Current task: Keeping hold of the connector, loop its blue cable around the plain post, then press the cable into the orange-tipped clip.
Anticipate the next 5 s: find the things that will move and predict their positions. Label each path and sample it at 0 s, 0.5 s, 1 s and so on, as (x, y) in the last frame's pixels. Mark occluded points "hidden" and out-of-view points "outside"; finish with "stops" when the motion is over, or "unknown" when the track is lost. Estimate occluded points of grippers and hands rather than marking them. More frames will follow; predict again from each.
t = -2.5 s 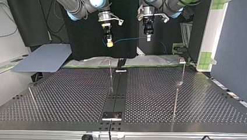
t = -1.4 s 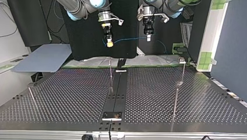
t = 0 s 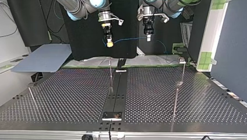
blue cable with connector: (142, 38) (142, 38) (142, 38) (142, 38) (142, 37) (141, 36) (141, 38) (143, 42) (146, 48) (148, 56) (150, 65)
robot's left gripper: (149, 40) (149, 40) (149, 40) (149, 40) (148, 41) (148, 40) (148, 41) (149, 46) (154, 52) (162, 58) (173, 69)
robot's right gripper: (110, 44) (110, 44) (110, 44) (111, 42) (112, 39) (112, 37) (110, 37) (110, 43) (109, 52) (107, 62) (98, 72)

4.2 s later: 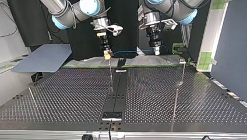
blue cable with connector: (147, 50) (148, 59) (152, 70) (158, 83) (163, 94) (166, 99) (165, 98) (161, 96) (159, 92) (158, 86) (157, 82)
robot's left gripper: (157, 54) (167, 61) (177, 75) (188, 92) (199, 104) (205, 106) (203, 106) (194, 102) (185, 97) (182, 97) (182, 97)
robot's right gripper: (109, 56) (104, 66) (98, 75) (105, 84) (107, 96) (109, 101) (115, 96) (114, 87) (119, 73) (123, 56) (122, 51)

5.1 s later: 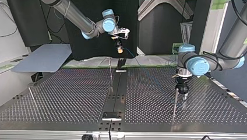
blue cable with connector: (156, 82) (153, 82) (151, 82) (150, 80) (150, 79) (150, 79) (149, 78) stops
robot's right gripper: (121, 50) (116, 47) (109, 44) (105, 38) (103, 39) (100, 37) (95, 42) (91, 48) (90, 50) (91, 48) (92, 48)

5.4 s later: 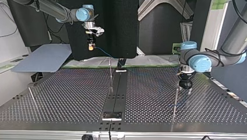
robot's left gripper: (186, 92) (187, 89) (185, 85) (183, 81) (184, 79) (182, 72) (191, 80) (193, 86) (181, 88) (180, 93) (184, 98)

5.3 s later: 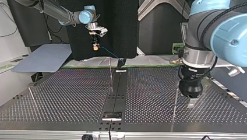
robot's left gripper: (188, 101) (180, 89) (181, 84) (183, 81) (191, 79) (191, 79) (181, 82) (163, 77) (149, 76) (149, 88) (153, 94)

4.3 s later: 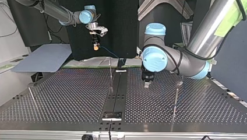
robot's left gripper: (147, 83) (153, 92) (153, 93) (156, 92) (161, 90) (162, 88) (158, 82) (152, 77) (149, 77) (144, 76) (139, 71)

